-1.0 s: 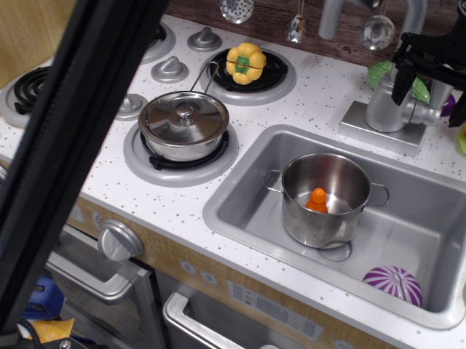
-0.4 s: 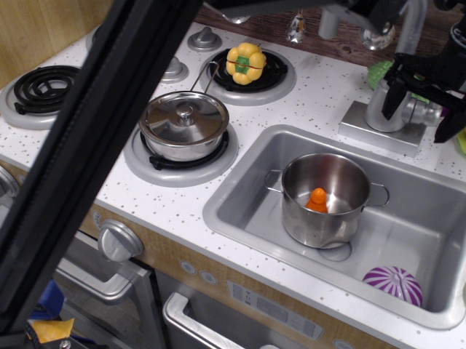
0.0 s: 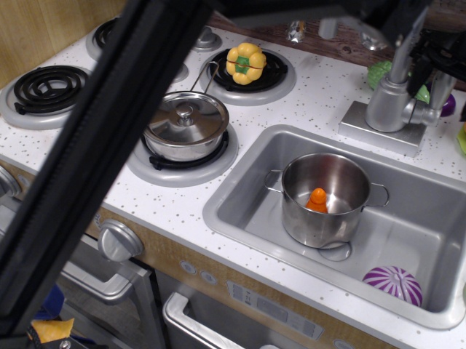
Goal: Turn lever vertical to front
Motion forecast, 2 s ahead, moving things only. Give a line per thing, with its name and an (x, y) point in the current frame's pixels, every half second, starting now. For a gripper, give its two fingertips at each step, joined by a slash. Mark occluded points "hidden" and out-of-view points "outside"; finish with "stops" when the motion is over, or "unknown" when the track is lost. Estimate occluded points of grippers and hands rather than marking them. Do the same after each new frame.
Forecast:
black robot gripper: (411, 96)/(465, 115) (415, 87)/(465, 105) (419, 79)/(465, 95) (426, 83)/(457, 92) (431, 92)/(449, 99)

